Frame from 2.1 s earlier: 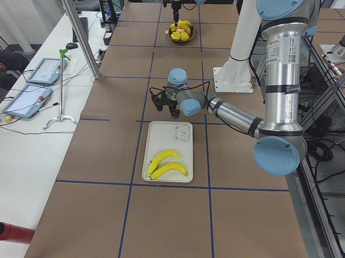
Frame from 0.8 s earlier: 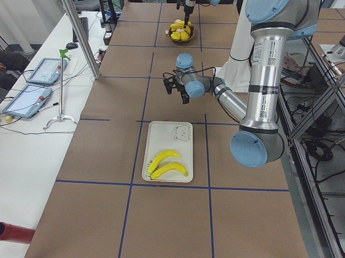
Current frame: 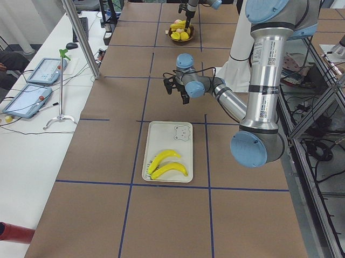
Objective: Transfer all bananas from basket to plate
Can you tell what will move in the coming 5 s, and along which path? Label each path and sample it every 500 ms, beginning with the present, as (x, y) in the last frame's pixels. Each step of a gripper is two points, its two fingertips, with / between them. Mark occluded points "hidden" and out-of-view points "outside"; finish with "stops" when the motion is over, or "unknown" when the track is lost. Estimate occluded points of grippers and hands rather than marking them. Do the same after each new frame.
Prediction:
yellow banana: (180, 26) (179, 26) (179, 26) (178, 25) (176, 25) (175, 24) (173, 31) hidden hidden (184, 53) (186, 55)
robot's left gripper: (184, 104)/(180, 92) (185, 104)/(180, 92) (184, 104)/(180, 92) (184, 103)/(180, 91) (181, 91)/(177, 79) (180, 80)/(177, 67) (180, 74)/(177, 61) (181, 67)/(177, 55) (181, 64)/(177, 51) (180, 60)/(176, 48) (180, 60)/(176, 48)
robot's right gripper: (186, 30)/(188, 24) (186, 31)/(187, 27) (186, 31)/(187, 28) (186, 28)/(187, 26) (187, 22)/(187, 20) (182, 26)/(182, 25) (180, 33)/(180, 33) (184, 43)/(184, 43) (189, 49)/(189, 50) (193, 53)/(192, 54) (195, 54)/(194, 55)

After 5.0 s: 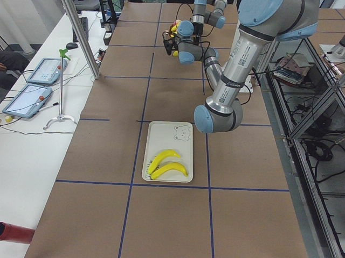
yellow banana: (187, 55) (187, 55) (187, 55) (187, 55) (188, 56) (187, 57) (184, 63) (180, 71) (174, 82) (171, 93) (169, 103)
robot's left gripper: (180, 60)/(176, 48) (182, 61)/(178, 50) (182, 59)/(178, 50) (182, 58)/(179, 51) (182, 58)/(180, 52) (181, 58)/(180, 53) (179, 62)/(178, 57) (170, 75)/(168, 71) (165, 87)/(162, 83) (166, 100)/(163, 97) (162, 111)/(158, 108)
robot's right gripper: (195, 55)/(194, 55) (195, 55)/(194, 55) (196, 55)/(195, 56) (196, 55)/(195, 56) (197, 56)/(196, 57) (197, 55)/(196, 56) (196, 53)/(195, 55) (197, 50)/(196, 50) (192, 45)/(192, 43) (187, 44)/(188, 39) (183, 37)/(183, 32)

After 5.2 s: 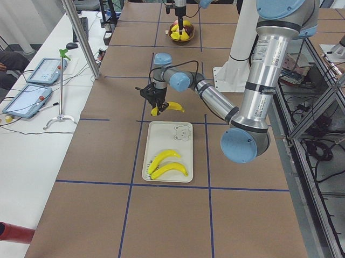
yellow banana: (168, 107) (162, 124) (159, 139) (160, 149) (159, 149) stops
robot's left gripper: (158, 115)/(154, 112) (150, 135)/(145, 132) (149, 150)/(144, 147) (152, 158)/(146, 155) (160, 143)/(147, 134) (159, 116)/(149, 104) (162, 92)/(154, 80) (179, 93)/(173, 82) (185, 96)/(180, 86) (186, 93)/(182, 82) (186, 91)/(182, 81)
robot's right gripper: (182, 34)/(181, 30) (180, 29)/(179, 25) (181, 29)/(180, 24) (181, 28)/(180, 24) (180, 27)/(179, 22) (179, 23)/(177, 18) (179, 17)/(176, 12) (182, 13)/(179, 8) (183, 12)/(179, 7) (183, 18)/(178, 12) (186, 23)/(182, 18)

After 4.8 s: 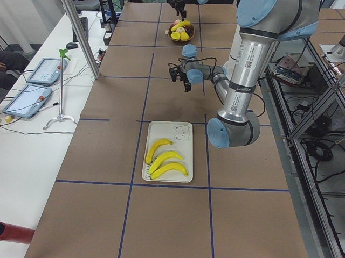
yellow banana: (181, 25) (180, 25) (180, 25) (180, 25) (179, 24) (178, 22) (175, 24) (173, 28) (176, 38) (180, 47) (183, 53)
robot's left gripper: (186, 92)/(182, 82) (186, 91)/(182, 80) (187, 90)/(182, 80) (187, 90)/(183, 80) (187, 89)/(183, 78) (187, 88)/(183, 77) (187, 86)/(183, 75) (186, 80)/(183, 69) (186, 72)/(183, 61) (184, 64)/(182, 51) (182, 61)/(179, 49)
robot's right gripper: (184, 21)/(179, 15) (188, 24)/(183, 19) (189, 25)/(185, 20) (188, 25)/(186, 22) (188, 25)/(185, 22) (187, 22)/(185, 19) (182, 23)/(181, 21) (181, 29)/(180, 29) (184, 39)/(183, 39) (186, 47)/(186, 48) (192, 54)/(191, 55)

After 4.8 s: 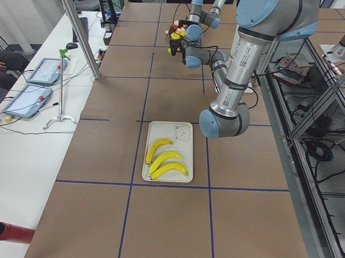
yellow banana: (182, 51) (185, 54) (188, 58) (189, 59) (189, 59) (189, 60) (189, 60) (189, 60) (189, 61) (188, 64) (187, 71)
robot's left gripper: (183, 62)/(181, 49) (180, 61)/(178, 49) (180, 63)/(177, 51) (180, 63)/(177, 53) (180, 62)/(177, 53) (181, 61)/(178, 54) (181, 61)/(179, 55) (180, 62)/(179, 57) (180, 62)/(179, 57) (179, 66)/(178, 61) (175, 74)/(173, 70)
robot's right gripper: (189, 51)/(188, 52) (195, 56)/(194, 57) (197, 58)/(196, 59) (197, 58)/(196, 59) (197, 58)/(196, 59) (197, 59)/(196, 60) (197, 59)/(196, 60) (197, 58)/(196, 59) (197, 56)/(195, 59) (196, 57)/(194, 59) (195, 54)/(194, 54)

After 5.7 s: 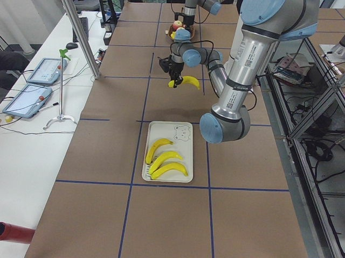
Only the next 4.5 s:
yellow banana: (185, 81) (181, 94) (180, 103) (178, 110) (173, 119) (168, 127) (166, 131) (164, 134) stops
robot's left gripper: (175, 88)/(172, 84) (171, 103)/(167, 100) (170, 112)/(166, 109) (169, 117)/(165, 113) (164, 128)/(160, 124) (158, 137)/(153, 133) (152, 143)/(147, 139) (148, 145)/(140, 136) (142, 152)/(138, 139) (141, 170)/(144, 155)
robot's right gripper: (186, 43)/(186, 39) (181, 35)/(180, 29) (177, 22)/(175, 17) (176, 13)/(173, 9) (176, 11)/(173, 7) (177, 11)/(173, 6) (177, 11)/(173, 6) (177, 10)/(173, 6) (176, 9)/(173, 4) (176, 5)/(173, 1)

